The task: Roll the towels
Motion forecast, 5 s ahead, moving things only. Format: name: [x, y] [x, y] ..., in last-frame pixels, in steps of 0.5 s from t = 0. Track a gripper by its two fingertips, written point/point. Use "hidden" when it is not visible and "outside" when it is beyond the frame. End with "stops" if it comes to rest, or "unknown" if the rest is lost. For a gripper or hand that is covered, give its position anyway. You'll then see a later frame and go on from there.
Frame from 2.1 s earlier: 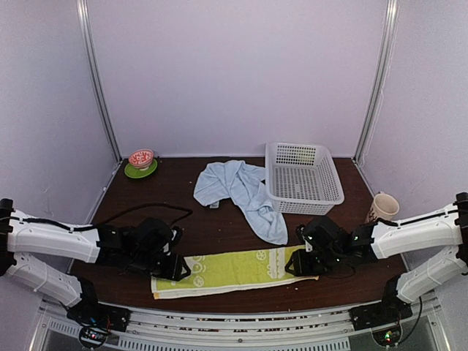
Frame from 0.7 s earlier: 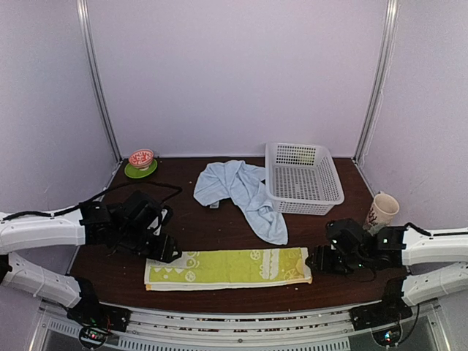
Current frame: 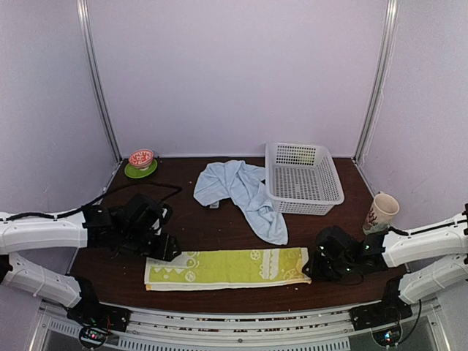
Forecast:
green patterned towel: [228, 269] [241, 272] [261, 262] [249, 265] [237, 269] [232, 269] [227, 271] [226, 272] stops
left gripper: [170, 261]/[181, 254] [170, 260]/[179, 251] [179, 258]/[189, 248] [178, 258]/[188, 249] [177, 259]/[187, 250] [168, 264]/[180, 253] [165, 266]/[177, 254] [167, 266]/[179, 256] [173, 265]/[183, 256] [182, 270]/[191, 263] [185, 282]/[194, 277]
right gripper: [308, 278]/[302, 271] [322, 277]/[319, 272] [334, 246]/[330, 235] [295, 251]/[289, 241] [255, 257]/[247, 248] [237, 260]/[229, 251] [226, 263]/[220, 255] [227, 267]/[221, 259] [237, 266]/[228, 259] [246, 270]/[235, 262] [249, 278]/[238, 271]

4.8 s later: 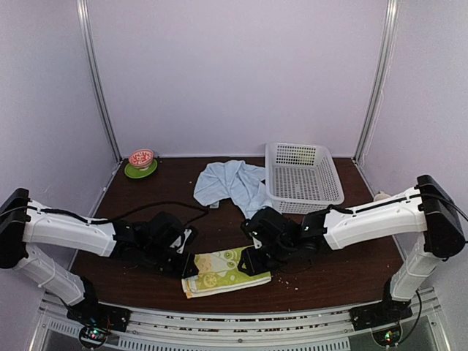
green patterned towel: [224, 272] [221, 273] [220, 274] [221, 275] [222, 276] [222, 276] [222, 276] [222, 276] [222, 276] [223, 275] [241, 271]
left gripper: [189, 278]/[198, 273] [181, 286]/[189, 282] [182, 275]/[190, 271] [186, 272]/[194, 268] [189, 294]/[197, 292] [194, 289]/[205, 284] [193, 275]/[205, 270] [189, 273]/[197, 269] [185, 278]/[193, 274] [186, 277]/[195, 274] [207, 261]/[216, 256]
right gripper: [249, 276]/[238, 268] [249, 281]/[239, 275] [250, 272]/[240, 265] [250, 261]/[241, 255] [250, 258]/[244, 254] [253, 251]/[246, 245] [268, 256]/[260, 246] [276, 271]/[268, 260] [272, 276]/[263, 268] [270, 277]/[263, 272] [286, 272]/[279, 266]

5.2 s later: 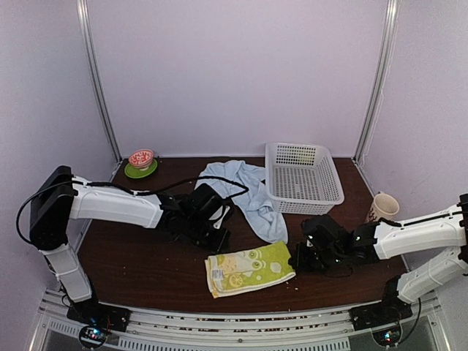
left gripper: [219, 253]/[227, 247] [223, 260]/[233, 257] [221, 265]/[230, 263] [222, 266]/[231, 264] [229, 259]/[237, 255] [235, 251]/[244, 246] [248, 252]/[256, 248] [258, 254]/[266, 251] [255, 258]/[264, 256] stops
right gripper: [295, 270]/[288, 263] [289, 271]/[286, 265] [282, 274]/[278, 265] [275, 277]/[270, 266] [271, 280]/[262, 271] [266, 283]/[255, 275] [266, 283]/[254, 275] [266, 283]/[254, 275] [272, 281]/[259, 273] [277, 282]/[264, 274] [281, 280]/[269, 271]

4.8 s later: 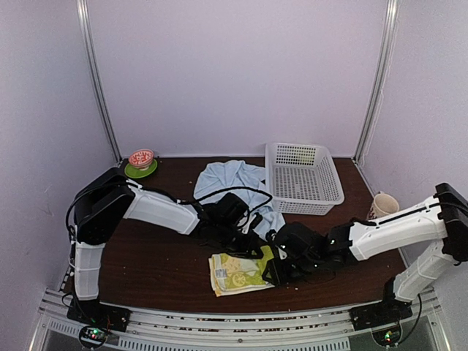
green patterned towel: [246, 271] [246, 271] [248, 270] [249, 270] [253, 269] [257, 267] [255, 268] [253, 268] [251, 268] stops
left gripper: [254, 259]/[263, 257] [254, 259]/[263, 257] [252, 258]/[260, 256] [249, 258]/[257, 255] [240, 261]/[249, 258] [231, 265]/[239, 262] [231, 265]/[239, 263] [231, 265]/[239, 263] [234, 261]/[242, 259] [239, 253]/[247, 250] [247, 252]/[255, 249]
right gripper: [275, 286]/[262, 278] [287, 272]/[278, 263] [284, 270]/[276, 263] [281, 267]/[273, 263] [278, 266]/[272, 261] [274, 265]/[270, 260] [265, 270]/[262, 264] [259, 271]/[255, 264] [255, 273]/[249, 266] [256, 278]/[246, 270] [257, 279]/[246, 271]

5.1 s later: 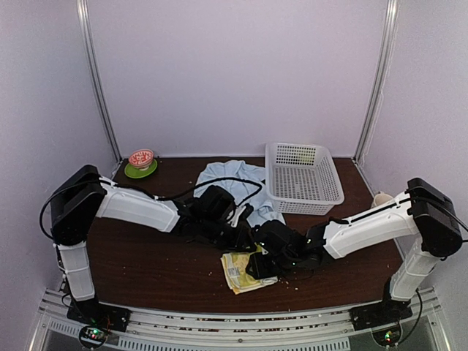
left gripper: [249, 252]/[257, 249] [248, 255]/[256, 252] [250, 255]/[258, 252] [250, 255]/[258, 253] [249, 256]/[258, 254] [249, 256]/[257, 254] [246, 257]/[254, 254] [236, 257]/[244, 254] [231, 264]/[239, 261] stops
right gripper: [257, 279]/[246, 271] [261, 277]/[250, 270] [271, 281]/[260, 272] [274, 284]/[264, 276] [279, 265]/[271, 257] [274, 265]/[264, 261] [275, 267]/[265, 264] [271, 270]/[264, 264] [262, 277]/[258, 270] [256, 283]/[251, 276] [251, 288]/[245, 280]

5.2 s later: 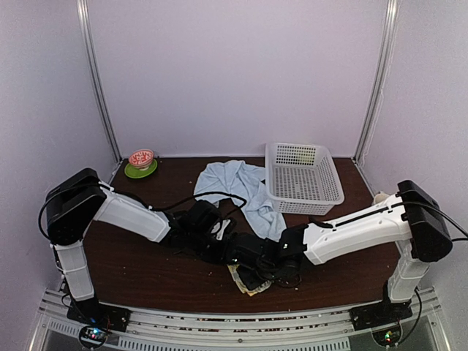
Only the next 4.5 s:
left gripper: [232, 265]/[240, 262] [229, 263]/[237, 260] [227, 254]/[236, 250] [233, 255]/[242, 251] [232, 259]/[241, 255] [230, 259]/[240, 256] [230, 266]/[238, 262] [230, 267]/[238, 264] [226, 263]/[234, 260] [230, 261]/[239, 258]
right gripper: [249, 290]/[243, 282] [249, 292]/[236, 280] [246, 293]/[233, 281] [247, 292]/[235, 280] [248, 292]/[236, 280] [247, 292]/[233, 281] [244, 292]/[231, 279] [252, 294]/[241, 282] stops

